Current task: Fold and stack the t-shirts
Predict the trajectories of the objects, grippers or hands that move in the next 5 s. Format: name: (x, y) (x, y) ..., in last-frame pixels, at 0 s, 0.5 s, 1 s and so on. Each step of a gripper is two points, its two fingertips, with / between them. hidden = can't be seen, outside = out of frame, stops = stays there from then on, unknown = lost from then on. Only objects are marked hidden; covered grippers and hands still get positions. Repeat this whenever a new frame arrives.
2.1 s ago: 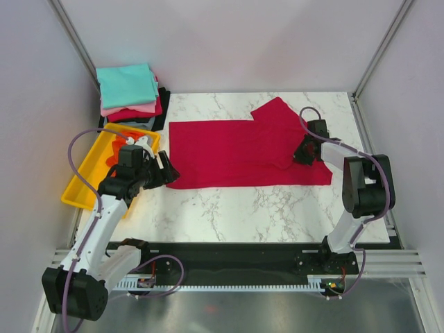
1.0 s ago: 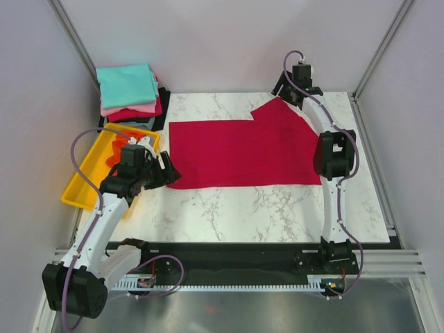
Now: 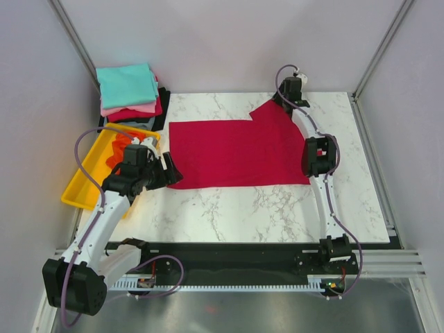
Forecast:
robot's left gripper: (165, 181)/(182, 177) (166, 181)/(182, 177) (168, 162)/(184, 157) (176, 134)/(189, 129) (172, 119)/(184, 114) (177, 121)/(188, 117) (181, 119)/(186, 116) (187, 117)/(187, 117) (183, 115)/(183, 115) (176, 113)/(176, 113) (168, 117)/(168, 117)
robot's right gripper: (274, 97)/(279, 100) (274, 100)/(274, 100) (281, 94)/(281, 94) (282, 100)/(282, 100) (308, 100)/(308, 100) (306, 99)/(306, 99) (305, 99)/(305, 99) (301, 101)/(301, 101) (295, 93)/(295, 93) (294, 87)/(294, 87) (293, 97)/(293, 97)

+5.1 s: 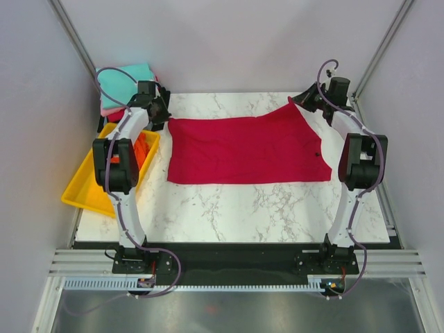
crimson t-shirt: (249, 146) (249, 144) (249, 150) (250, 158) stops
robot's left gripper: (169, 119)/(169, 119) (171, 123)/(171, 123) (169, 132)/(169, 132) (169, 145)/(169, 145) (158, 167)/(170, 161) (161, 171)/(172, 166) (162, 178)/(173, 175) stops
robot's right gripper: (293, 100)/(293, 100) (303, 92)/(303, 92) (304, 113)/(304, 113) (308, 136)/(308, 136) (314, 163)/(321, 170) (294, 141)/(301, 145) (277, 146)/(285, 148) (275, 140)/(283, 143) (278, 145)/(278, 145) (277, 151)/(277, 151) (263, 170)/(270, 171)

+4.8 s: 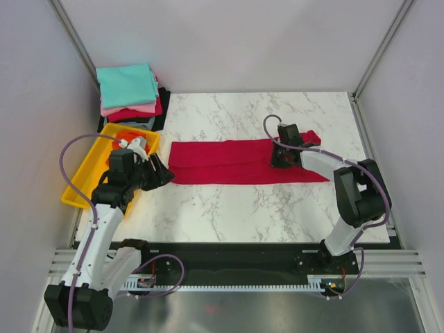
crimson t-shirt: (250, 160) (250, 160) (250, 160) (254, 161) (255, 161) (255, 156) (251, 146) (248, 159) stops
robot's left gripper: (162, 178)/(173, 175) (162, 178)/(173, 175) (162, 178)/(173, 175) (163, 178)/(174, 175) (181, 176)/(193, 173) (197, 151)/(208, 149) (203, 172)/(214, 170) (237, 210)/(248, 208) (221, 210)/(233, 209) (202, 208)/(214, 207) (205, 224)/(217, 223)
robot's right gripper: (270, 165)/(272, 166) (263, 159)/(275, 160) (291, 168)/(295, 169) (308, 167)/(310, 168) (299, 160)/(305, 162) (300, 151)/(306, 154) (276, 110)/(288, 117) (233, 109)/(246, 114) (233, 106)/(246, 113) (236, 98)/(250, 107) (281, 134)/(299, 143)

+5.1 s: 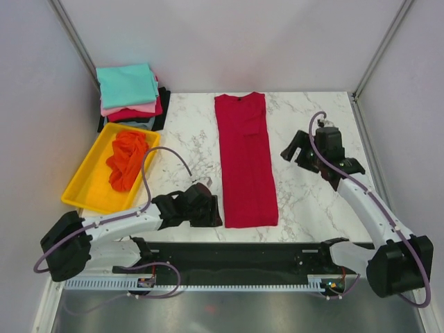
crimson t-shirt: (246, 162) (246, 162) (246, 162) (245, 163) (243, 160) (242, 147) (243, 142) (243, 139) stops
robot's left gripper: (209, 223)/(221, 223) (223, 224)/(234, 223) (229, 224)/(229, 224) (225, 226)/(225, 226) (224, 224)/(224, 224) (226, 179)/(226, 179) (225, 155)/(225, 155) (225, 145)/(225, 145) (215, 139)/(225, 135) (205, 137)/(218, 132) (210, 183)/(220, 179)
robot's right gripper: (282, 154)/(299, 162) (272, 203)/(289, 208) (270, 222)/(281, 224) (274, 220)/(274, 220) (271, 218)/(271, 218) (265, 172)/(265, 172) (265, 152)/(265, 152) (263, 145)/(263, 145) (258, 130)/(274, 134) (268, 143)/(284, 148) (263, 172)/(272, 176)

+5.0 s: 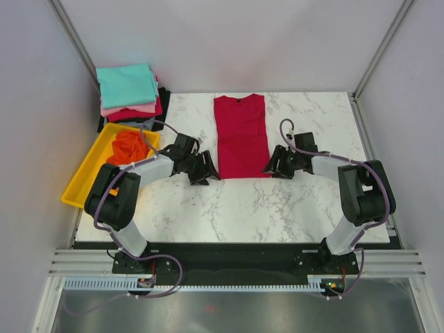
crimson t-shirt: (242, 137) (242, 137) (242, 137) (242, 138) (244, 145) (244, 170) (244, 164) (243, 163) (242, 161) stops
robot's left gripper: (209, 183)/(220, 178) (218, 181)/(224, 178) (217, 180)/(224, 177) (221, 176)/(222, 176) (225, 186)/(225, 186) (222, 209)/(222, 209) (220, 180)/(220, 180) (217, 168)/(217, 168) (214, 143)/(218, 141) (205, 132)/(214, 128) (203, 153)/(216, 149)
robot's right gripper: (263, 172)/(272, 176) (266, 175)/(267, 176) (266, 175)/(266, 176) (265, 175)/(265, 175) (269, 187)/(269, 187) (277, 195)/(277, 195) (278, 168)/(278, 168) (273, 156)/(273, 157) (257, 132)/(269, 137) (266, 120)/(280, 127) (273, 151)/(289, 158)

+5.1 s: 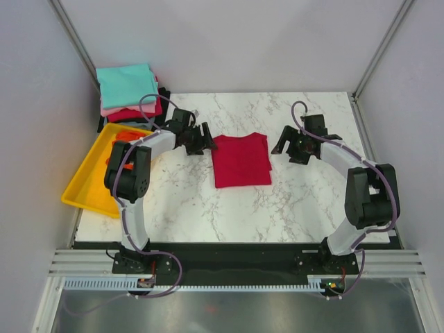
crimson t-shirt: (241, 160) (242, 157) (241, 154) (239, 153) (239, 153) (239, 153) (240, 153) (238, 152) (215, 138) (181, 112) (173, 96)
robot's left gripper: (204, 153)/(217, 149) (216, 144)/(221, 143) (223, 140)/(223, 140) (212, 135)/(225, 133) (214, 129)/(227, 128) (220, 130)/(230, 129) (219, 133)/(228, 132) (229, 137)/(229, 137) (205, 113)/(205, 113) (180, 94)/(180, 94) (156, 72)/(156, 72)
robot's right gripper: (273, 152)/(289, 160) (272, 158)/(289, 164) (271, 166)/(287, 172) (270, 164)/(286, 170) (270, 164)/(285, 170) (269, 165)/(284, 171) (268, 166)/(283, 172) (266, 165)/(281, 172) (266, 163)/(280, 170) stops

